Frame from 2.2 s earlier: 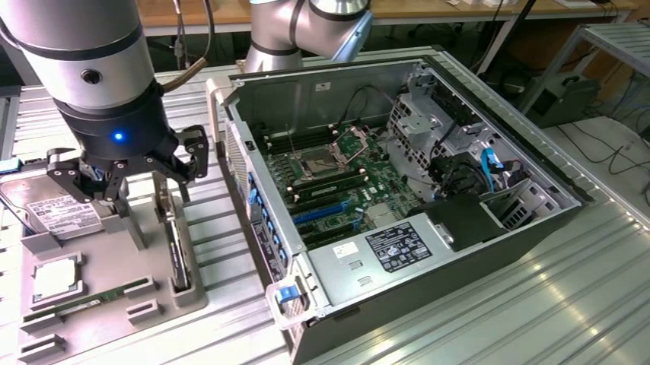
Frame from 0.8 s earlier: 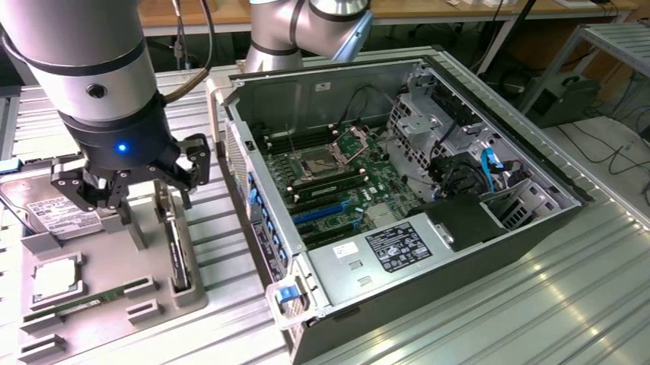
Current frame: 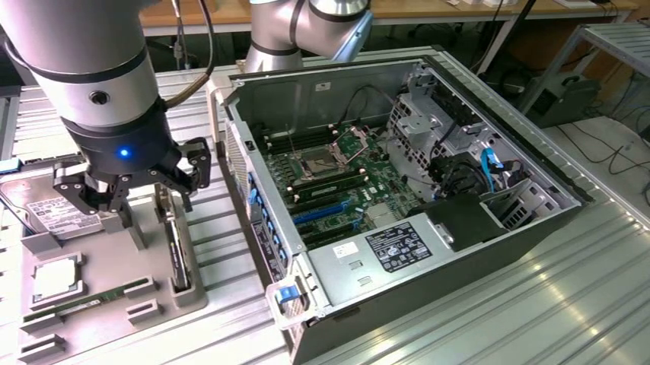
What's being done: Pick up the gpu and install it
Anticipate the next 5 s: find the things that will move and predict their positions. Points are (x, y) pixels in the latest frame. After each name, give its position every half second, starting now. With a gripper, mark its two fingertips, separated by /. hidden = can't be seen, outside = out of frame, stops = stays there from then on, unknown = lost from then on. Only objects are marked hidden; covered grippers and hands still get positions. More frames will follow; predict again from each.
gripper: (186, 208)/(132, 222) (187, 209)/(133, 223) (187, 211)/(134, 225) (188, 213)/(135, 227) (189, 215)/(137, 229) (191, 217)/(139, 231) (191, 219)/(140, 233) (194, 226)/(143, 240) (197, 229)/(147, 243) (199, 237)/(150, 251) (199, 238)/(153, 251)

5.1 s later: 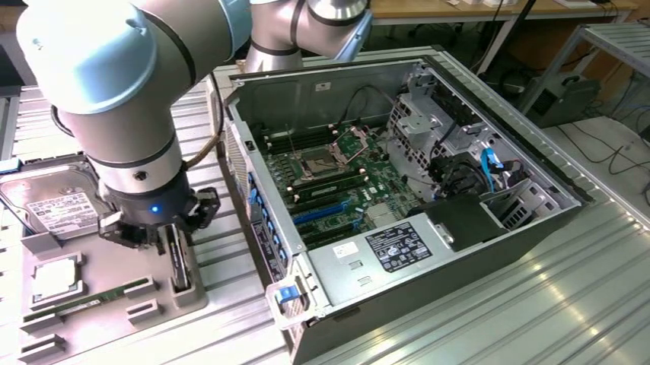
graphics card: (175, 244) (172, 239) (169, 234) (166, 229) (164, 224) (161, 219) (158, 214) (156, 209) (154, 204) (151, 197) (148, 189)
gripper: (188, 242)/(165, 249) (179, 232)/(165, 236) (177, 228)/(162, 233) (176, 225)/(160, 230) (173, 220)/(158, 224) (171, 214)/(155, 218) (168, 210)/(152, 214) (166, 206)/(150, 210) (164, 201)/(147, 205) (162, 195)/(145, 199) (159, 187)/(141, 191)

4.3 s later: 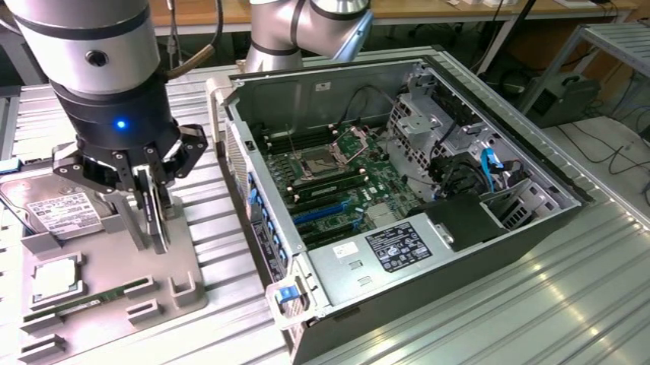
graphics card: (152, 201) (149, 193) (145, 183) (141, 171) (136, 159) (137, 153) (141, 151) (146, 148) (155, 146) (170, 143) (184, 141)
gripper: (163, 198)/(146, 202) (160, 191)/(142, 195) (157, 182)/(138, 186) (153, 172)/(134, 175) (149, 160)/(129, 164) (145, 151)/(124, 155) (145, 151)/(124, 154) (153, 149)/(132, 153) (168, 147)/(148, 150) (183, 144)/(163, 147) (194, 142)/(175, 145)

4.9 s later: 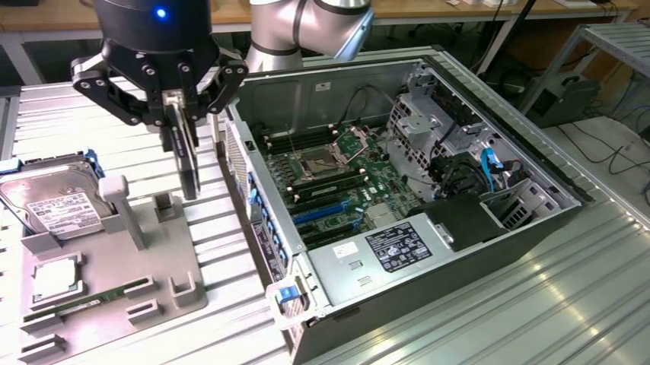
graphics card: (183, 141) (187, 139) (191, 137) (196, 135) (201, 133) (209, 131) (227, 129) (244, 127) (261, 124) (274, 123) (281, 122)
gripper: (192, 142)/(173, 146) (199, 141)/(181, 144) (199, 139)/(180, 142) (198, 135)/(179, 138) (200, 135)/(181, 138) (217, 132)/(199, 135) (234, 129)/(216, 132) (251, 126)/(234, 129) (264, 123)/(248, 126) (275, 122)/(259, 124) (283, 120)/(267, 123)

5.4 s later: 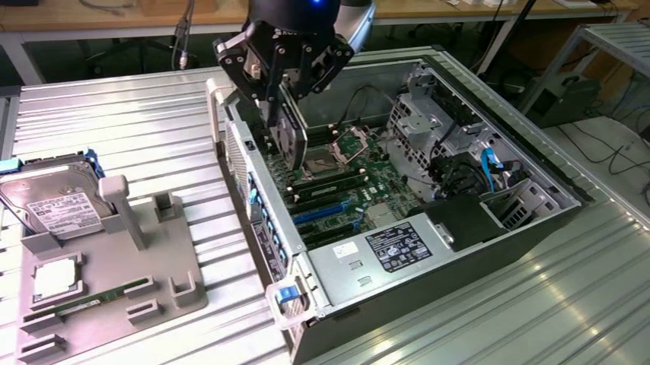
graphics card: (285, 121) (294, 120) (302, 118) (310, 117) (318, 116) (326, 114) (335, 112) (346, 111) (359, 111) (367, 110) (377, 108)
gripper: (288, 120)/(272, 122) (295, 120)/(280, 122) (304, 118)/(289, 120) (312, 117)/(298, 118) (319, 115)/(305, 117) (327, 112)/(313, 114) (335, 110)/(321, 112) (347, 108)/(333, 110) (356, 107)/(344, 110) (365, 107)/(353, 109) (374, 105)/(362, 108)

